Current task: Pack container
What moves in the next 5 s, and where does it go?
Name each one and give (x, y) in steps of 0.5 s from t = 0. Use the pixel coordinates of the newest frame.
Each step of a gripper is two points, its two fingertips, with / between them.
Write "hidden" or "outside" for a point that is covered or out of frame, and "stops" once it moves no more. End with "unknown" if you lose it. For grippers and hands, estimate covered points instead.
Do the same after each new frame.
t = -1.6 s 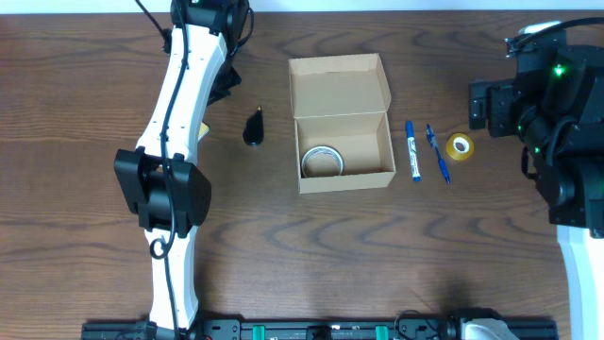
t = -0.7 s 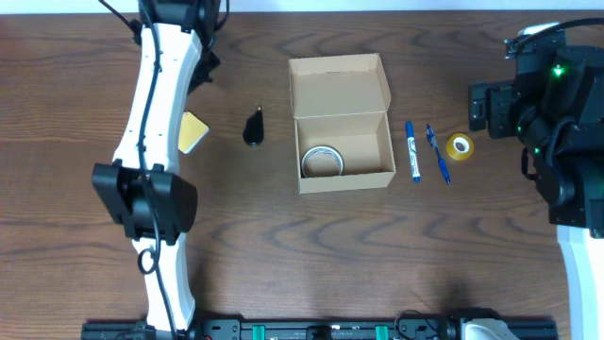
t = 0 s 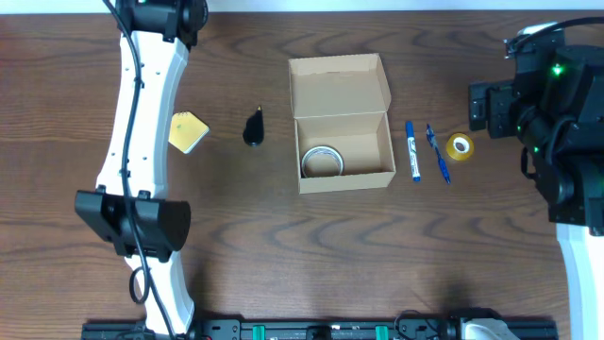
robot's left gripper: (148, 0)/outside (117, 17)/(122, 13) (115, 80)/(121, 74) (134, 87)/(142, 80) (147, 115)/(148, 115) (133, 120)/(171, 116) (155, 127)/(181, 135) (164, 136)/(191, 149) (151, 121)/(185, 130) (162, 136)/(192, 146) (160, 121)/(192, 136)
robot's right gripper: (475, 83)/(544, 73) (474, 83)/(542, 72) (477, 86)/(546, 76) (477, 86)/(546, 76) (475, 86)/(544, 76) (475, 88)/(544, 78) (475, 88)/(544, 78) (475, 89)/(543, 78) (464, 90)/(532, 77) stops

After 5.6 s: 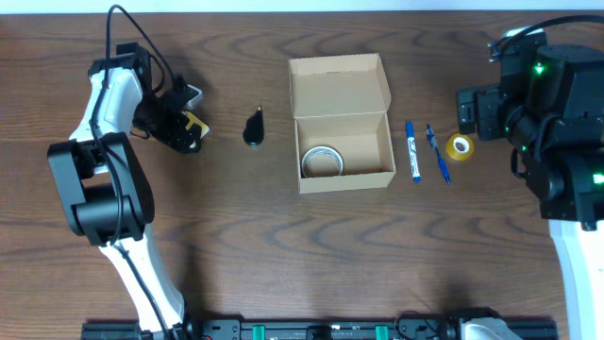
robot's left gripper: (168, 132)/(197, 150) (163, 110)/(192, 133) (167, 121)/(194, 142) (168, 121)/(194, 141) (173, 121)/(199, 141) (163, 116)/(190, 138) (178, 112)/(202, 136) (171, 122)/(198, 144) stops

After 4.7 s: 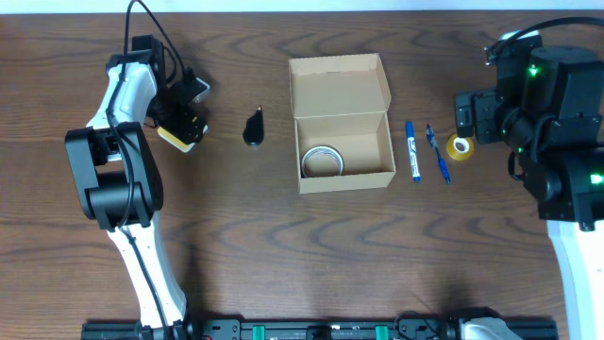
yellow notepad: (183, 131) (181, 130) (181, 130) (181, 130) (178, 127) (176, 109) (190, 81) (220, 72) (265, 75) (323, 101) (360, 120)
robot's left gripper: (170, 119)/(198, 140) (171, 120)/(198, 140) (172, 121)/(196, 138) (170, 121)/(195, 137) (167, 115)/(192, 130) (161, 99)/(187, 115) (174, 61)/(202, 80) (203, 57)/(230, 79) (254, 52)/(279, 78) (309, 64)/(330, 95) (351, 106)/(365, 139)

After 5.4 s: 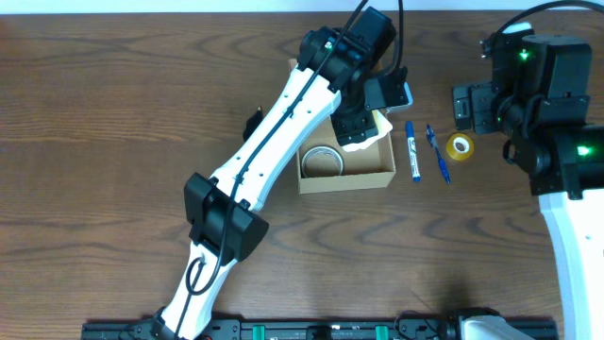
yellow notepad: (363, 127) (360, 135) (356, 142) (342, 144) (342, 144) (342, 144) (342, 144) (342, 144) (345, 143) (355, 140) (360, 137)
open cardboard box: (342, 125) (342, 125) (342, 125) (342, 125) (342, 125) (342, 125) (342, 125) (342, 124) (345, 122) (355, 117) (358, 115)
clear tape roll with white core: (322, 163) (322, 163) (322, 163) (322, 163) (322, 163) (322, 163) (322, 163) (322, 163) (323, 160) (330, 156) (333, 153)
robot's left gripper: (352, 106)/(360, 139) (350, 117)/(353, 149) (353, 120)/(355, 151) (361, 116)/(364, 157) (328, 113)/(338, 145) (311, 128)/(320, 143) (320, 129)/(325, 136) (316, 139)/(324, 149) (326, 130)/(329, 133) (350, 136)/(353, 138) (358, 134)/(361, 137)

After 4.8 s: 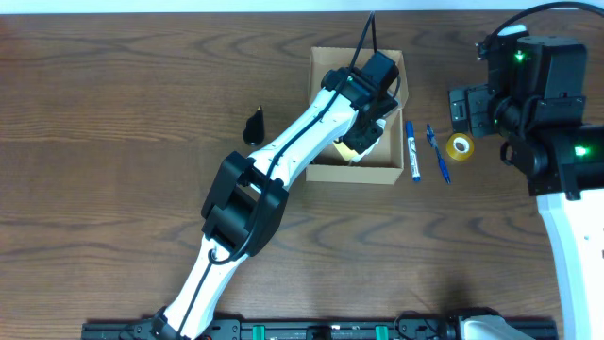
yellow notepad: (359, 139) (361, 135) (361, 134) (361, 133) (360, 130) (361, 128) (366, 130) (373, 132) (379, 135) stops
open cardboard box: (357, 116) (360, 112) (360, 112) (360, 111) (360, 108) (360, 107) (361, 107) (364, 107) stops
robot's left gripper: (355, 137)/(358, 140) (361, 131)/(363, 133) (371, 122)/(373, 124) (353, 122)/(354, 123) (322, 104)/(323, 105) (336, 108)/(337, 108) (341, 115)/(341, 115) (350, 115)/(351, 115) (358, 109)/(359, 109) (377, 127)/(378, 128) (391, 122)/(391, 123)
robot's right gripper: (457, 93)/(521, 79) (470, 75)/(538, 63) (501, 68)/(573, 63) (499, 69)/(570, 64) (498, 69)/(570, 64) (498, 70)/(570, 64) (510, 70)/(587, 66) (510, 72)/(587, 68) (503, 73)/(578, 67) (500, 73)/(574, 67) (499, 73)/(573, 67)

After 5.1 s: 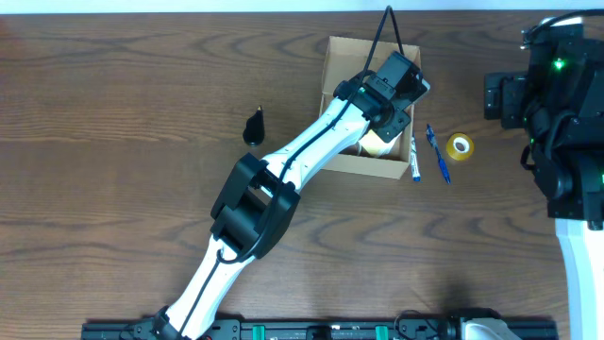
robot's left gripper: (391, 117)/(392, 118) (384, 112)/(385, 113) (384, 129)/(384, 129) (374, 127)/(376, 129) (345, 121)/(348, 123) (318, 106)/(321, 108) (286, 95)/(289, 97) (292, 94)/(296, 96) (295, 91)/(299, 93) (270, 106)/(273, 107) (264, 117)/(271, 120)
robot's right gripper: (499, 73)/(573, 67) (499, 74)/(573, 67) (499, 74)/(573, 67) (497, 74)/(571, 66) (492, 62)/(566, 55) (489, 62)/(562, 55) (489, 63)/(561, 57) (488, 65)/(561, 58) stops

